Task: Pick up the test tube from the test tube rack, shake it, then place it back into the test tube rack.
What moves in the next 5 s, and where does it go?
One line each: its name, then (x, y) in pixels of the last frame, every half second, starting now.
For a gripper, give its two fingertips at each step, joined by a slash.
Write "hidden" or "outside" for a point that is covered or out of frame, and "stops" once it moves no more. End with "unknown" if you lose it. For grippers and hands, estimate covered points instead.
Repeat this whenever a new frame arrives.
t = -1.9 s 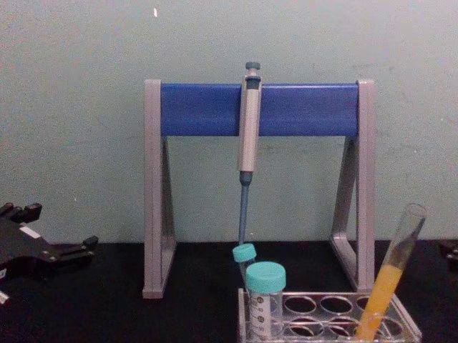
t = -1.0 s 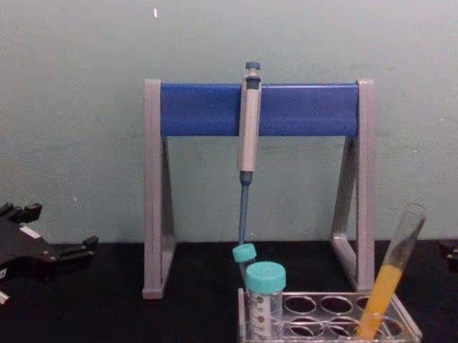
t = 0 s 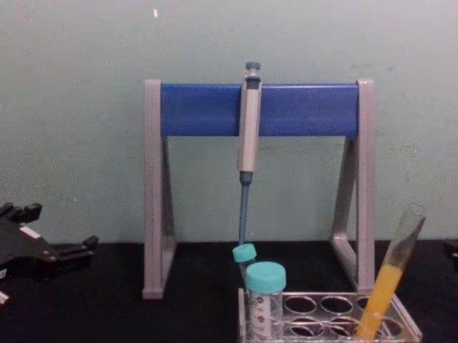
robot's right gripper: (449, 245)/outside (450, 254)/outside (449, 267)/outside (432, 289)/outside (399, 288)/(449, 254) (374, 283)/(423, 251) (358, 266)/(407, 238) (352, 260)/(401, 233) (353, 259)/(399, 233) (362, 252)/(389, 238) (372, 249)/(384, 242)

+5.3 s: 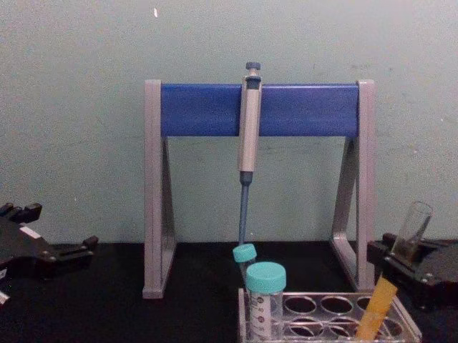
glass test tube with orange liquid: (391, 277) (391, 265) (396, 241) (400, 225) (404, 210) (397, 213) (365, 216) (350, 193) (413, 182) (386, 175) (358, 168)
robot's right gripper: (372, 249)/(384, 242) (371, 236)/(382, 229) (375, 212)/(387, 205) (380, 187)/(391, 181) (383, 179)/(394, 173) (382, 180)/(394, 174) (340, 187)/(352, 180) (329, 157)/(341, 153) (392, 153)/(403, 147) (369, 161)/(380, 155) (328, 139)/(340, 134)

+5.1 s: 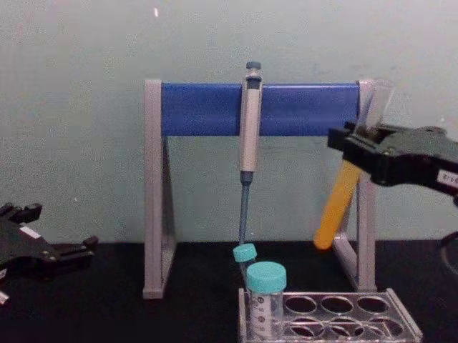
glass test tube with orange liquid: (353, 166) (350, 174) (348, 181) (359, 187) (408, 197) (367, 192) (364, 190) (370, 199) (367, 216) (363, 226) (359, 236)
robot's right gripper: (335, 134)/(347, 129) (374, 151)/(385, 146) (321, 174)/(333, 168) (345, 154)/(357, 149) (398, 165)/(409, 159) (345, 163)/(356, 157) (342, 153)/(353, 148) (353, 164)/(364, 158) (346, 185)/(357, 179) (340, 192)/(352, 186) (337, 203)/(348, 197)

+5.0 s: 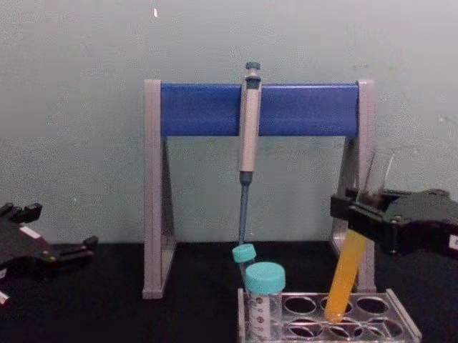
glass test tube with orange liquid: (359, 236) (357, 246) (353, 255) (350, 262) (348, 267) (346, 271) (346, 272) (346, 274) (350, 276) (354, 277) (356, 277)
robot's right gripper: (337, 203)/(348, 197) (335, 213)/(346, 207) (330, 223)/(341, 216) (328, 230)/(339, 223) (326, 238)/(337, 231) (324, 242)/(335, 235) (324, 241)/(335, 235) (323, 244)/(334, 238) (324, 245)/(334, 238) (311, 251)/(342, 231) (310, 253)/(356, 225)

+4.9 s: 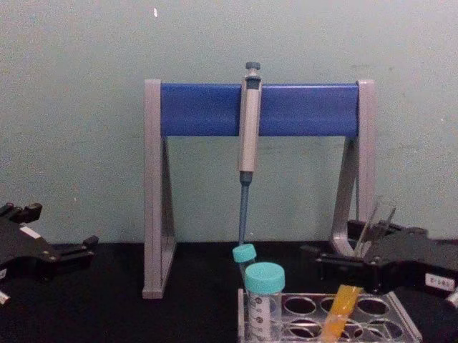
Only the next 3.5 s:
robot's right gripper: (305, 255)/(351, 227) (332, 251)/(379, 226) (352, 222)/(400, 201) (378, 158)/(427, 146) (417, 146)/outside (425, 188)/outside (419, 219)/outside (423, 227)/outside

